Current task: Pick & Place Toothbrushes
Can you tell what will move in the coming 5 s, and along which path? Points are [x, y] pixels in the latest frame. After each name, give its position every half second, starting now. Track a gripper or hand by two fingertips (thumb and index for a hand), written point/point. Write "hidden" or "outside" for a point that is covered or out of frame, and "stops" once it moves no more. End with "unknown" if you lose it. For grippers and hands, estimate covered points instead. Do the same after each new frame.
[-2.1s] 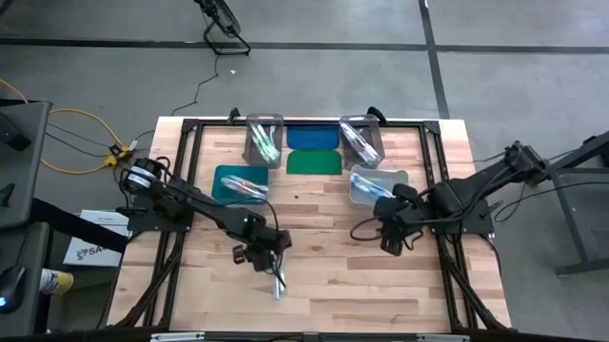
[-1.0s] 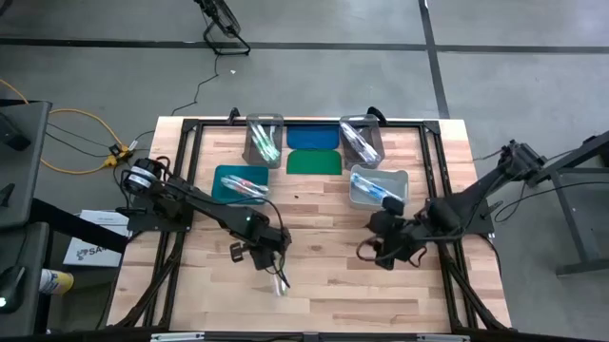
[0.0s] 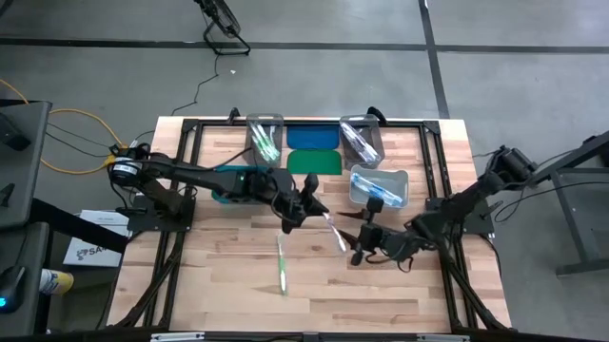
white and purple toothbrush: [334, 231] [335, 229] [337, 225] [352, 176] [360, 138] [360, 139] stops
robot's left gripper: [328, 213]/[327, 214] [327, 213]/[327, 213] [326, 209]/[322, 214] [295, 174]/[289, 184] [280, 162]/[275, 173] [272, 161]/[269, 173] [269, 163]/[266, 175] [269, 163]/[266, 175] [276, 188]/[269, 198] [281, 226]/[273, 231] [282, 239]/[273, 242]
robot's right gripper: [335, 229]/[339, 215] [328, 230]/[331, 217] [329, 223]/[330, 221] [342, 180]/[342, 178] [364, 140]/[364, 139] [366, 133]/[366, 132] [362, 138]/[363, 137] [362, 138]/[365, 135] [368, 136]/[374, 130] [361, 163]/[365, 154] [360, 197]/[364, 186]

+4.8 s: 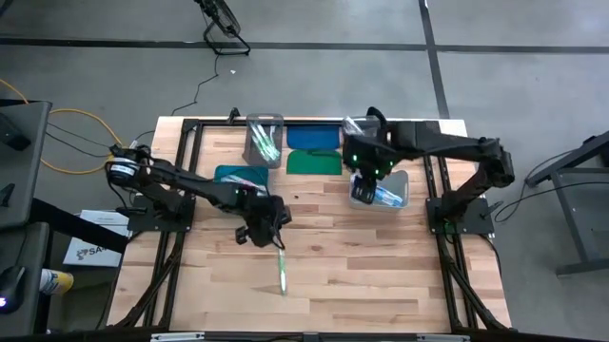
green and white toothbrush: [282, 264] [282, 264] [282, 264] [282, 264] [284, 258] [279, 213] [273, 158] [265, 143] stops
hand on the left: outside outside outside outside outside outside outside [189, 317]/[190, 306] [196, 314]/[198, 302] [200, 313]/[203, 300] [202, 313]/[206, 299]
robot's left gripper: [280, 237]/[271, 241] [280, 245]/[272, 247] [286, 246]/[277, 247] [284, 247]/[276, 248] [279, 245]/[279, 245] [291, 205]/[291, 205] [267, 148]/[267, 148] [247, 121]/[247, 121] [255, 125]/[255, 125] [259, 131]/[258, 132] [263, 119]/[256, 129]
robot's right gripper: [359, 185]/[364, 174] [361, 215]/[366, 204] [362, 236]/[367, 225] [362, 238]/[368, 227] [356, 233]/[362, 221] [349, 235]/[355, 225] [348, 233]/[354, 222] [346, 225]/[352, 215] stops

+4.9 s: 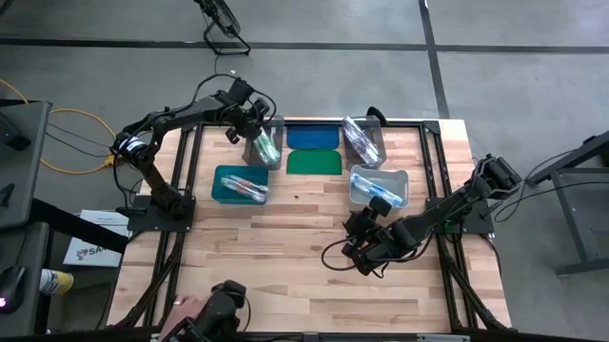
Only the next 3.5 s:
robot's left gripper: [264, 124]/[257, 131] [260, 114]/[255, 127] [257, 158]/[250, 172] [259, 187]/[254, 202] [248, 189]/[246, 205] [244, 189]/[243, 205] [244, 189]/[243, 205] [244, 180]/[246, 195]
robot's right gripper: [344, 220]/[350, 210] [344, 224]/[350, 214] [359, 230]/[366, 220] [355, 229]/[354, 218] [373, 210]/[372, 200] [379, 207]/[378, 198] [380, 202]/[379, 193] [380, 197]/[379, 189]

